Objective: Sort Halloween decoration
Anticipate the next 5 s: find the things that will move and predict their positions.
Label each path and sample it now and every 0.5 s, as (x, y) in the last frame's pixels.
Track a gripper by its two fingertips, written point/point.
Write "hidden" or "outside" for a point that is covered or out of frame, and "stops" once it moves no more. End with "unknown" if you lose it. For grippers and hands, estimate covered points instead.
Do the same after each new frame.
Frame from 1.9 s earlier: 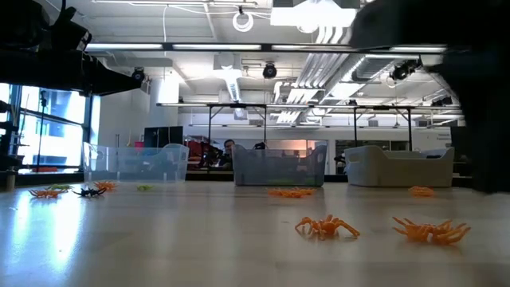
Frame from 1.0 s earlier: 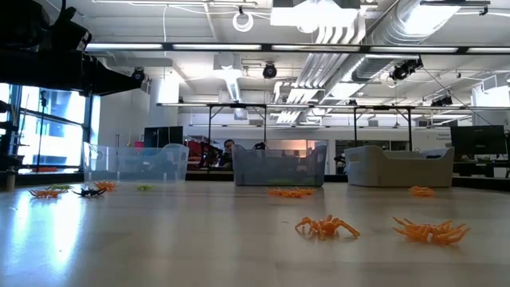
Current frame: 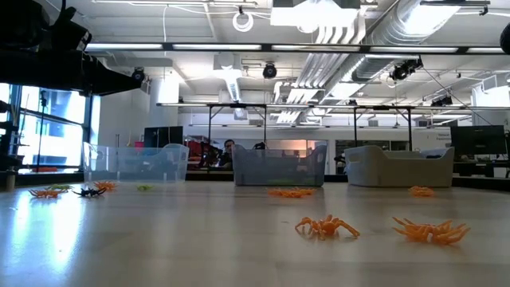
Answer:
robot's left gripper: (141, 85)/(141, 84) (141, 86)/(141, 85) (141, 86)/(141, 85) (141, 86)/(141, 85) (141, 85)/(141, 84) (141, 86)/(141, 85) (141, 86)/(141, 85) (141, 86)/(141, 85) (141, 86)/(141, 85) (141, 86)/(141, 85) (141, 80)/(141, 72)
robot's right gripper: outside outside outside outside outside outside outside outside (326, 1)/(326, 1) (301, 7)/(301, 7) (301, 7)/(301, 7)

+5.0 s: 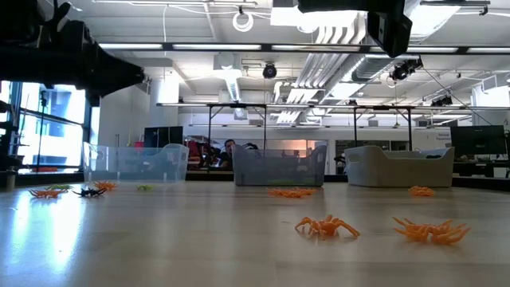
robot's left gripper: (141, 80)/(141, 72) (141, 73)/(141, 63) (129, 45)/(120, 29) (127, 28)/(114, 9) (169, 20)/(159, 3) outside outside (282, 4)/outside (282, 5)/outside (281, 1)/outside (281, 9)/outside
robot's right gripper: (301, 7)/(301, 7) (301, 7)/(301, 7) (300, 4)/(300, 5) outside outside (277, 9)/(277, 9) (276, 16)/(276, 16) (275, 14)/(275, 14) (275, 14)/(275, 14) (275, 14)/(275, 14) (273, 10)/(273, 10)

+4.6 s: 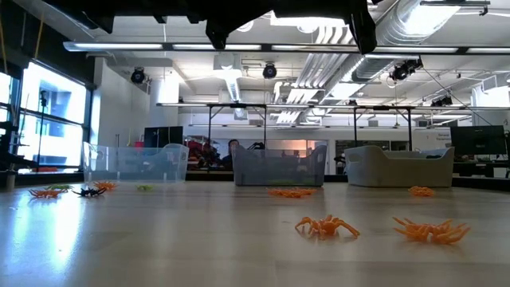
orange toy spider: hidden hidden hidden hidden hidden hidden (285, 2) hidden (201, 66) (151, 128) (141, 179)
robot's left gripper: (281, 1)/outside (281, 11)/outside (282, 12)/outside outside outside outside outside outside (199, 62)/(199, 62) (153, 124)/(153, 124) (154, 132)/(156, 132)
robot's right gripper: (275, 14)/(275, 14) (271, 5)/(271, 5) (271, 5)/(271, 5) (271, 4)/(271, 4) (271, 5)/(271, 5) outside/(273, 9) outside/(277, 19) (270, 3)/(279, 25) (286, 21)/(295, 42) stops

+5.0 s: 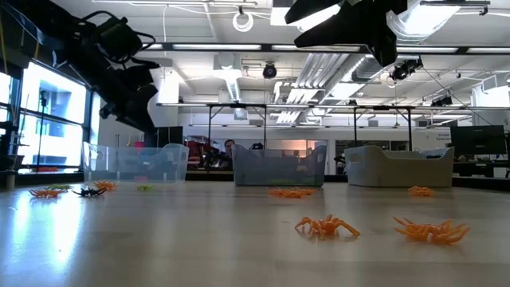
orange toy spider: (423, 192) (423, 192) (423, 192) (423, 192) (423, 192) (422, 192) (418, 187) (401, 160) (384, 132) hidden hidden
robot's left gripper: (154, 132)/(156, 132) (192, 72)/(191, 64) outside outside outside outside outside outside outside outside outside
robot's right gripper: (287, 22)/(296, 43) (287, 22)/(297, 45) (389, 139)/(404, 148) (410, 163)/(423, 163) (414, 195)/(426, 191) (417, 204)/(428, 198) (420, 203)/(424, 201) (426, 195)/(426, 195) (410, 143)/(410, 143) (296, 17)/(296, 17) outside

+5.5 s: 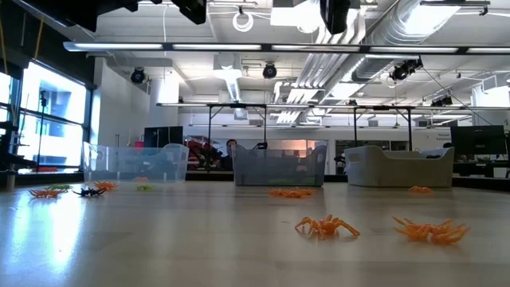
orange toy spider: hidden hidden hidden hidden hidden hidden hidden hidden (188, 39) (175, 84) (161, 130)
robot's left gripper: outside outside outside outside outside outside outside outside (173, 55)/(173, 55) (144, 116)/(144, 116) (147, 157)/(147, 157)
robot's right gripper: outside outside outside outside outside outside outside outside (315, 60)/(326, 71) (335, 92)/(347, 100) (337, 93)/(348, 101)

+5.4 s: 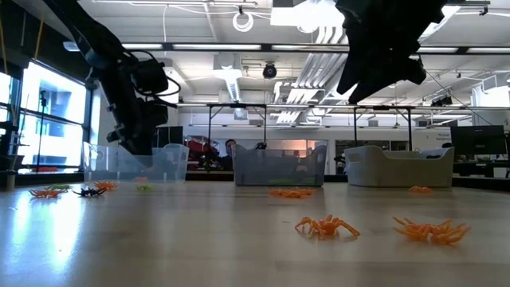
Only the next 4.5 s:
orange toy spider: (150, 167) (154, 173) (158, 179) stops
orange toy spider: (420, 190) (420, 190) (420, 190) (420, 190) (420, 188) hidden (386, 148) hidden hidden hidden
robot's left gripper: (151, 165)/(151, 165) (154, 157)/(159, 155) (180, 44)/(180, 36) outside outside outside outside outside outside outside
robot's right gripper: (339, 94)/(350, 103) (365, 108)/(375, 114) (428, 150)/(439, 151) (410, 185)/(422, 186) (420, 202)/(431, 200) (425, 197)/(426, 197) (348, 108)/(348, 108) outside outside outside

